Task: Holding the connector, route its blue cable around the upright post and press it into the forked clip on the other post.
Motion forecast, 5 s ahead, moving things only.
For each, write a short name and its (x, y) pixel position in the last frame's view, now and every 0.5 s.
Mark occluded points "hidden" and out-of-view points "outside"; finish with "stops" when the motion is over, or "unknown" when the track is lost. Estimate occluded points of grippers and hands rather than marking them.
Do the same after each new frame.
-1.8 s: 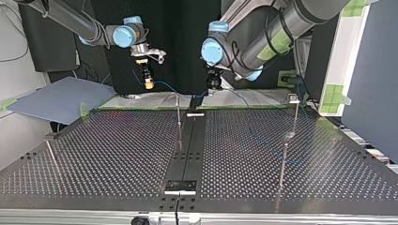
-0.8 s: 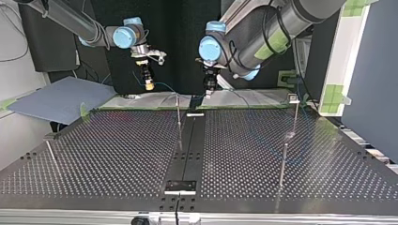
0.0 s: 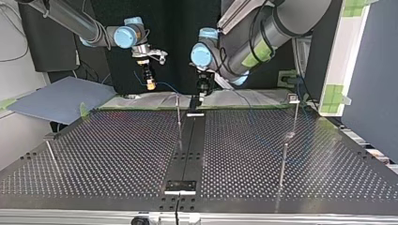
blue cable with connector: (252, 114) (251, 114) (252, 114) (252, 114) (251, 114) (251, 114) (251, 114) (251, 114) (251, 114) (248, 115) (243, 115)
robot's left gripper: (202, 96) (194, 91) (192, 94) (193, 91) (194, 94) (198, 99) (197, 102) (198, 103) (200, 104) (202, 99) (201, 98)

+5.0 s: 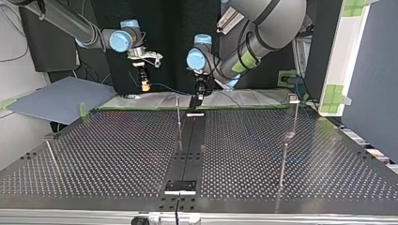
blue cable with connector: (243, 115) (240, 115) (237, 115) (237, 115) (237, 114) (236, 113) (237, 114) (237, 113) (239, 113) (237, 114) (234, 114)
robot's left gripper: (201, 98) (200, 98) (197, 96) (198, 97) (201, 94) (201, 91) (203, 94) (209, 95) (208, 95) (203, 92) (203, 90)
robot's right gripper: (146, 86) (143, 85) (139, 88) (135, 89) (138, 87) (138, 83) (138, 86) (141, 84) (146, 80) (140, 83) (129, 90)

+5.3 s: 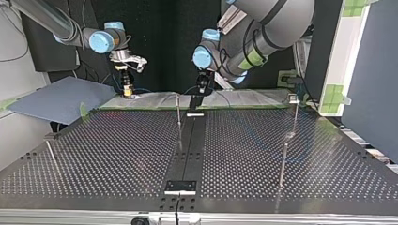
robot's right gripper: (129, 91) (131, 86) (132, 86) (136, 83) (136, 82) (132, 83) (132, 84) (130, 85) (128, 87) (125, 87) (125, 87)

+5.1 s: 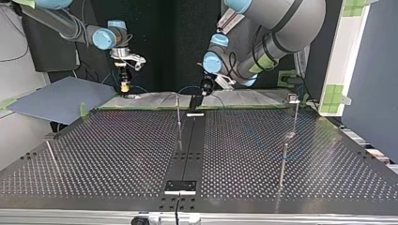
blue cable with connector: (227, 114) (226, 114) (225, 115) (223, 115) (221, 116) (220, 117) (218, 119) (219, 120) (220, 118) (220, 117) (220, 115)
robot's left gripper: (204, 94) (205, 98) (205, 100) (206, 105) (208, 109) (208, 112) (207, 117) (207, 118) (207, 113) (196, 104) (188, 93)
robot's right gripper: (126, 87) (127, 86) (126, 88) (121, 91) (116, 92) (115, 93) (111, 97) (114, 97) (116, 97) stops

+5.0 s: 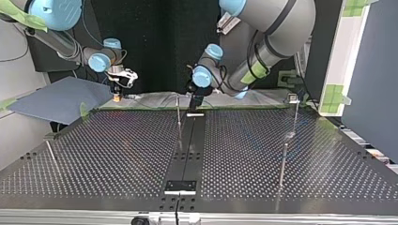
robot's left gripper: (188, 93) (185, 94) (183, 90) (183, 90) (182, 89) (184, 89) (196, 83) (204, 76) (211, 68) (217, 60) (225, 52)

